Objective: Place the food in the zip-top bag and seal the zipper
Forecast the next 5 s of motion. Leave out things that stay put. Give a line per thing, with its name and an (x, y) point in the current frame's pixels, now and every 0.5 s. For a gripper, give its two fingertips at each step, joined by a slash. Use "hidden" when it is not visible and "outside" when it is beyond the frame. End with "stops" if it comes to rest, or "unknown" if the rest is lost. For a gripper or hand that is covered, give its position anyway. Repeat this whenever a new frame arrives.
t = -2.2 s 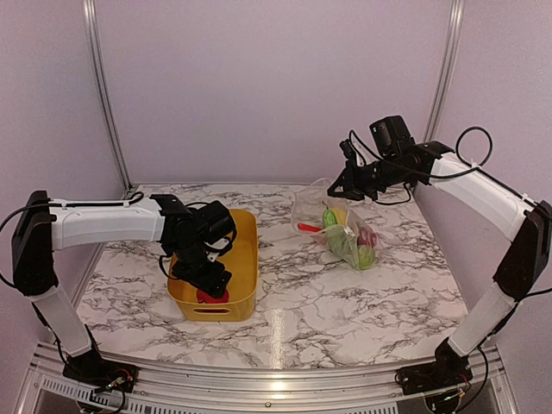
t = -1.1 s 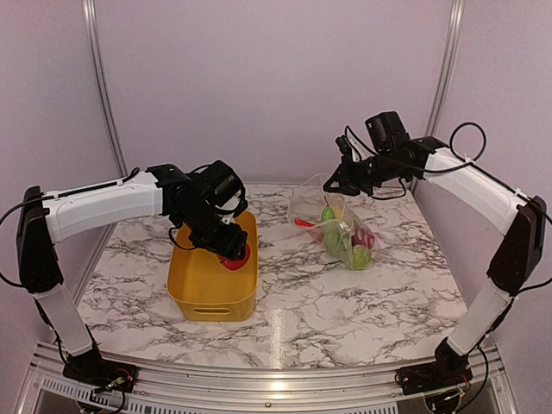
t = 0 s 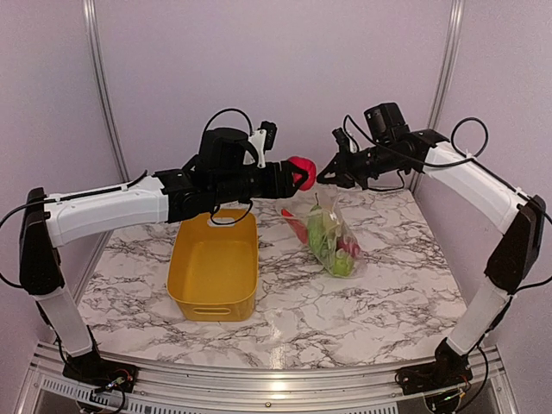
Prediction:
red apple: (299, 173) (309, 217) (309, 222) (310, 225) (313, 229) (318, 234) (314, 239) stops
clear zip-top bag: (323, 229) (317, 228) (315, 221) (316, 222) (316, 222) (317, 221) (311, 224) stops
green cucumber: (317, 230) (313, 237) stops
light green cabbage: (341, 264) (334, 267) (332, 270) (334, 270) (332, 270) (329, 269) (327, 272) stops
dark purple fruit: (348, 248) (337, 250) (331, 253) (331, 254) (329, 253) (326, 252) hidden hidden hidden hidden hidden
robot's left gripper: (285, 176)/(306, 176) (294, 176)/(328, 177) (260, 149)/(290, 148) (272, 192)/(289, 192) (296, 188)/(296, 188) (287, 184)/(287, 184) stops
robot's right gripper: (318, 179)/(318, 179) (319, 174)/(319, 174) (323, 176)/(324, 177) (323, 179)/(323, 179) (324, 178)/(324, 178) (327, 172)/(329, 173) (354, 173)/(362, 178) (353, 223)/(361, 221) (332, 240)/(339, 233) (340, 227)/(344, 224) (340, 233)/(346, 227)

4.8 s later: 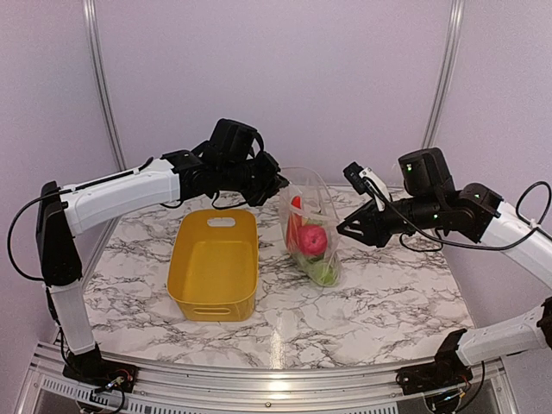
red apple: (311, 240) (311, 240) (311, 240) (312, 238) (312, 241) (327, 254) (328, 277) (326, 288) (331, 288) (338, 281) (335, 282)
clear zip-top bag: (310, 226) (310, 226) (310, 226) (310, 225) (310, 225) (314, 229) (313, 259) (309, 272) (308, 273) (306, 267) (306, 266)
orange carrot: (294, 225) (293, 225) (294, 224) (294, 224) (292, 224) (294, 230) (286, 251) (281, 265) (279, 272) stops
green cucumber: (311, 237) (311, 237) (311, 236) (311, 236) (309, 236) (309, 239) (304, 262) (299, 274) stops
yellow lemon: hidden hidden hidden hidden hidden (324, 235) (317, 259) (313, 271) (311, 273) stops
light green cabbage: (324, 273) (323, 273) (323, 273) (325, 272) (325, 273) (332, 279) (333, 306) (331, 319) (336, 318) (343, 308) (342, 310)
robot's left gripper: (286, 183)/(286, 183) (286, 183)/(286, 183) (286, 182)/(286, 182) (285, 182)/(285, 182) (282, 185)/(285, 180) (265, 126)/(282, 132) (323, 163)/(331, 187) (331, 199)/(335, 221) (332, 207)/(335, 220) (333, 197)/(340, 214) (336, 194)/(340, 204)
robot's right gripper: (338, 229)/(344, 224) (340, 234)/(347, 228) (338, 234)/(345, 226) (343, 230)/(347, 226) (342, 224)/(342, 224) (339, 212)/(339, 212) (334, 218)/(334, 218) (336, 222)/(336, 222) (341, 222)/(341, 222) (340, 216)/(340, 216) (338, 215)/(338, 215)

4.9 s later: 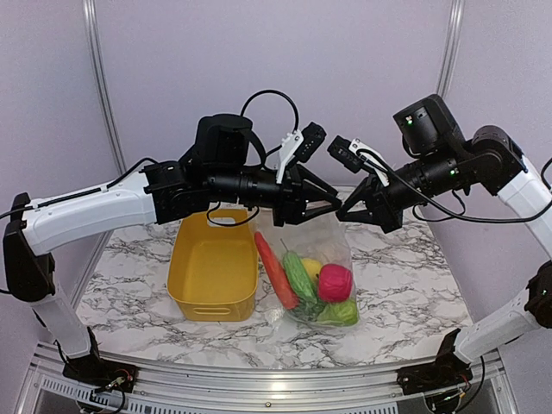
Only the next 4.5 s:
red apple: (335, 283) (337, 280) (338, 270) (340, 265) (348, 253) (357, 247) (363, 242) (364, 237) (350, 219) (349, 238)
clear zip-top bag: (306, 266) (305, 266) (300, 267) (301, 263) (317, 250) (330, 244) (339, 240) (341, 234) (332, 217) (332, 240)
orange carrot: (276, 272) (275, 278) (276, 288) (280, 291) (294, 280) (310, 272) (321, 267) (325, 257) (310, 232) (306, 252)
green cucumber: (299, 278) (300, 280) (301, 281) (305, 280) (315, 268) (328, 260) (336, 255) (340, 249) (327, 227) (326, 252)
yellow lemon: (309, 272) (307, 271) (301, 271) (301, 269) (309, 264) (318, 259) (324, 255) (325, 254) (316, 222) (316, 227)
light green cabbage: (341, 311) (344, 306) (346, 293) (349, 286) (355, 275) (360, 269) (363, 265) (364, 261) (317, 232) (299, 219)
dark purple fruit: (323, 289) (325, 286) (325, 280) (326, 277) hidden hidden hidden hidden hidden (326, 219)
robot's left gripper: (336, 195)/(340, 206) (335, 200)/(337, 207) (335, 204)/(336, 207) (330, 202)/(331, 204) (307, 207)/(308, 209) (289, 219)/(290, 221) (284, 220)/(285, 222) (285, 213)/(286, 214) (292, 164)/(294, 165) (260, 154)/(285, 167)
robot's right gripper: (339, 216)/(339, 216) (338, 215)/(338, 215) (338, 212)/(338, 212) (339, 207)/(339, 207) (366, 190)/(366, 190) (387, 184)/(387, 184) (389, 183)/(389, 183) (386, 181)/(386, 181) (373, 150)/(374, 149) (377, 146)/(408, 144)

